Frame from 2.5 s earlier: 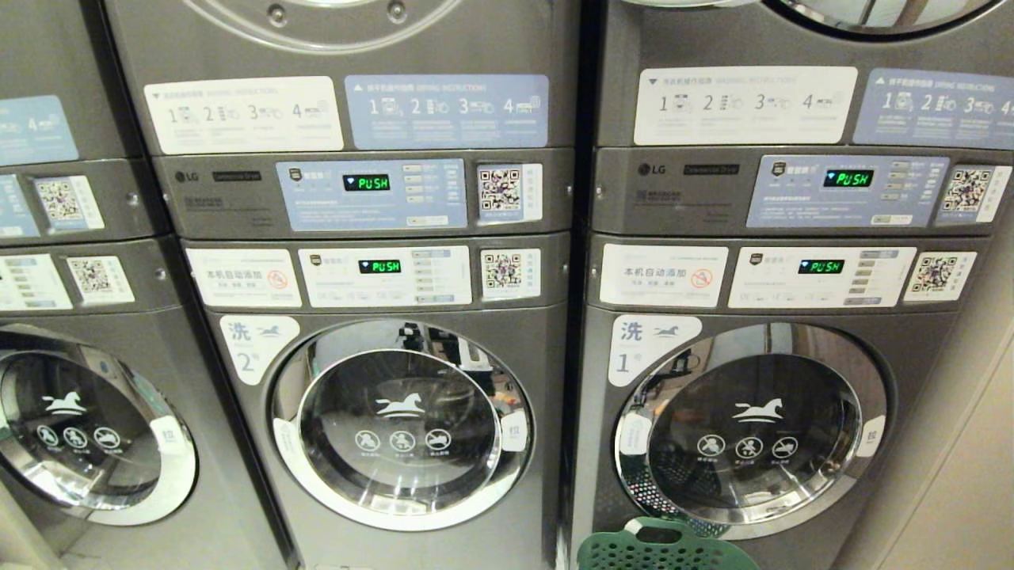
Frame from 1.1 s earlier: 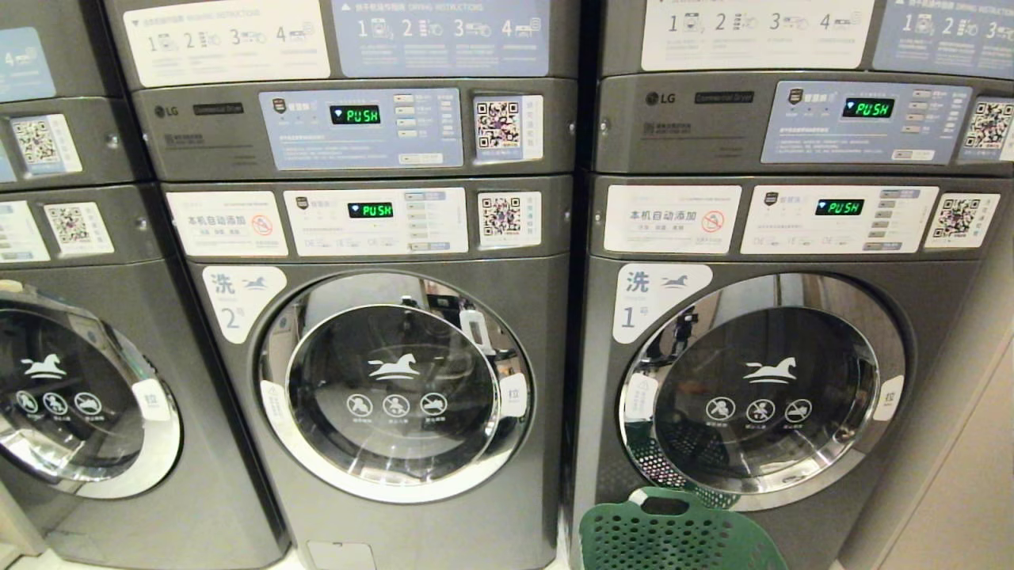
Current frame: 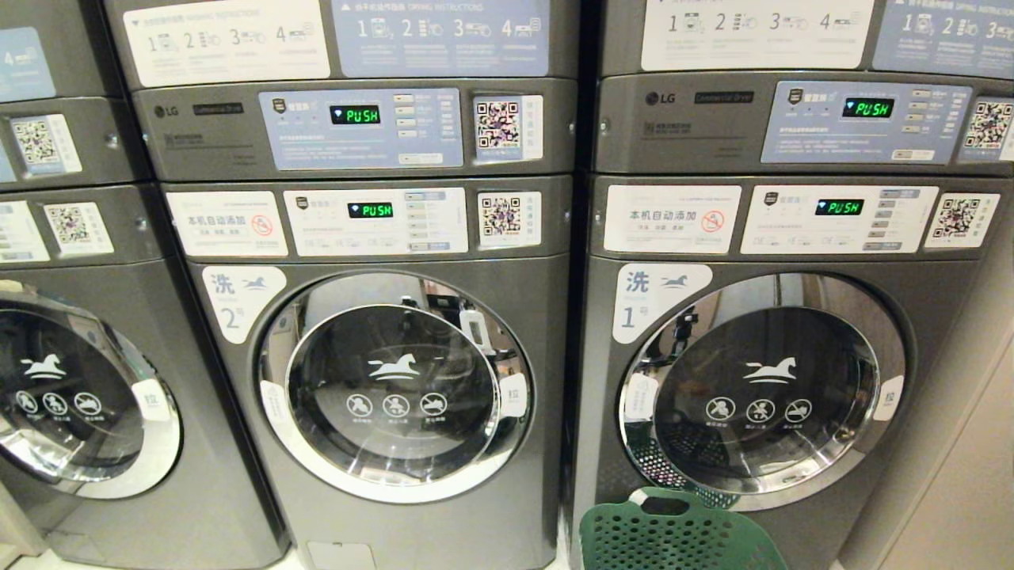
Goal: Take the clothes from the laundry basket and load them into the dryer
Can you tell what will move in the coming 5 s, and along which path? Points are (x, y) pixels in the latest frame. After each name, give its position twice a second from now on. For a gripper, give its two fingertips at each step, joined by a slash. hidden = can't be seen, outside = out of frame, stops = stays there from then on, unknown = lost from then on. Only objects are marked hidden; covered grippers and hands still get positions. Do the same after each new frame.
black garment: hidden hidden (631, 556) (635, 548) (641, 536) (645, 523) (646, 511) (647, 507) (650, 488) (653, 468) (658, 449)

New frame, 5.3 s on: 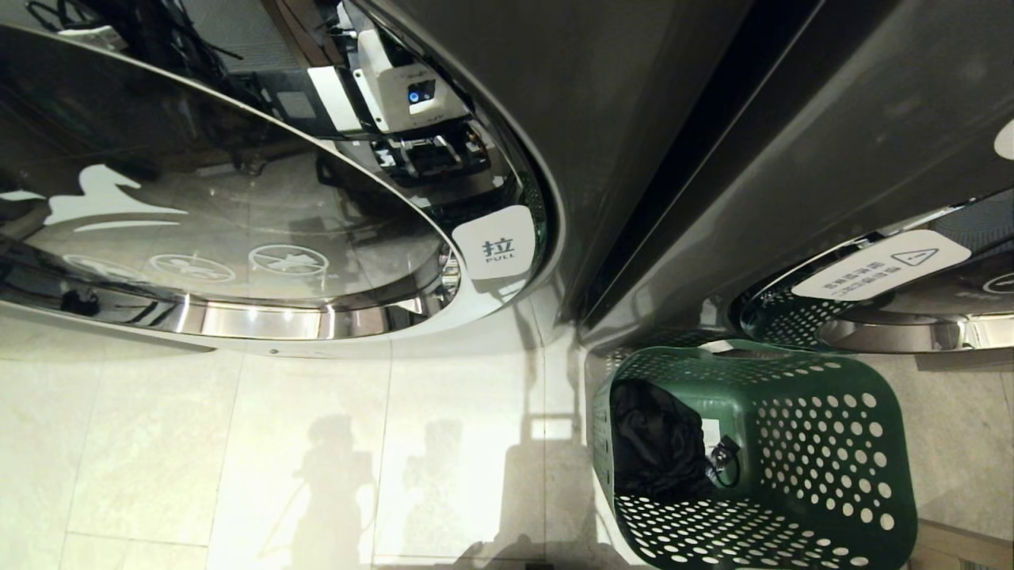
right gripper: outside outside outside (765, 515)/(772, 507) (743, 512)/(749, 504) (728, 510)/(735, 502) (714, 507)/(720, 497) (704, 501)/(711, 475) (688, 489)/(698, 447) (673, 483)/(684, 433) (658, 481)/(670, 430)

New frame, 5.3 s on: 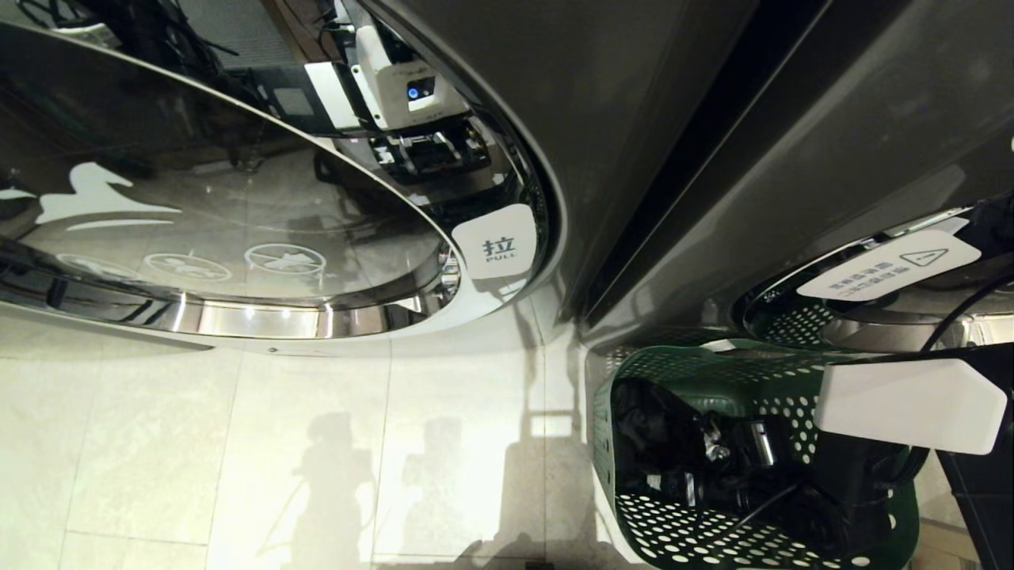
right gripper: (648, 480)/(661, 427) (652, 473)/(664, 423) (661, 470)/(674, 420) (675, 469)/(686, 420) (679, 470)/(690, 421) (679, 471)/(690, 422) (671, 470)/(684, 422) (664, 459)/(678, 416) (663, 455)/(675, 420) (669, 451)/(675, 435) (680, 446)/(683, 438)

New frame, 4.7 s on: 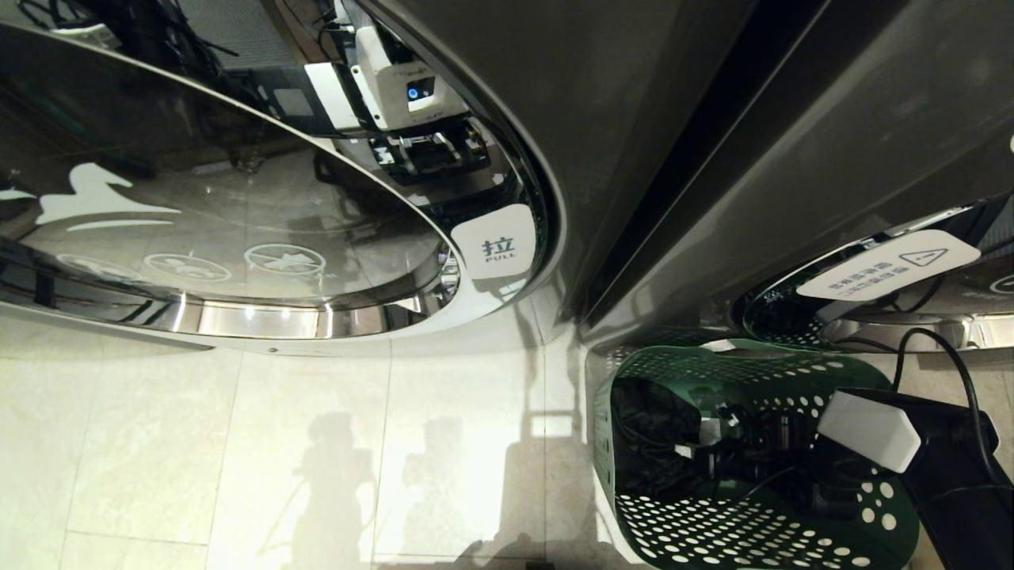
black garment: (661, 439) (662, 436) (673, 427) (698, 423) (723, 445) (752, 441) (769, 444) (806, 477) (826, 504) (827, 509) (833, 518)
right gripper: (672, 450)/(675, 440) (688, 442)/(691, 434) (725, 427)/(729, 420) (779, 424)/(784, 418) (816, 464)/(821, 455) (849, 469)/(858, 459) (887, 478)/(900, 469) (940, 513)/(954, 503) outside outside outside

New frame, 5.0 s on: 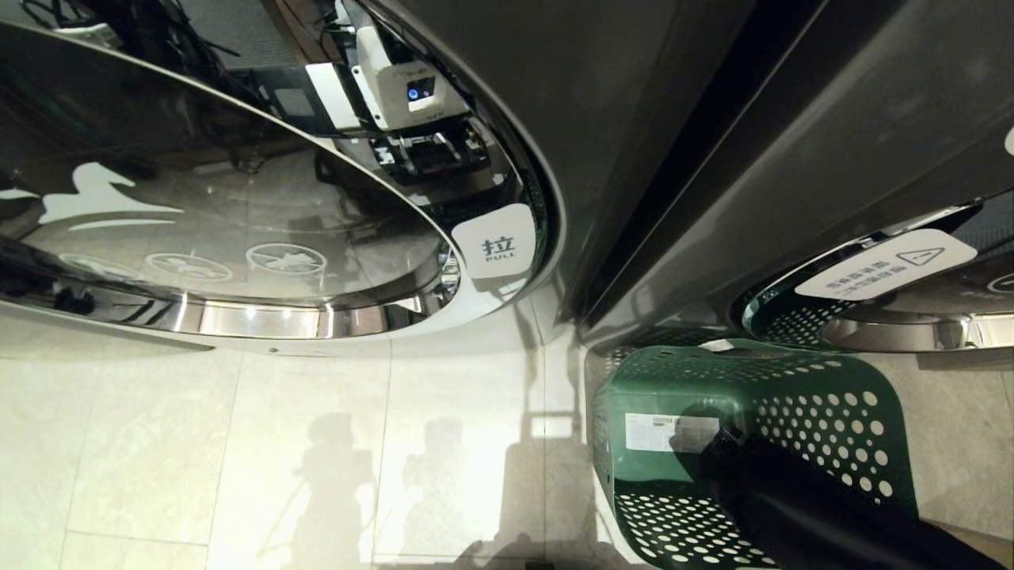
black garment: (833, 518) (830, 515) (829, 515) (822, 519) (812, 527) (808, 536) (808, 545) (798, 553) (784, 560) hidden hidden

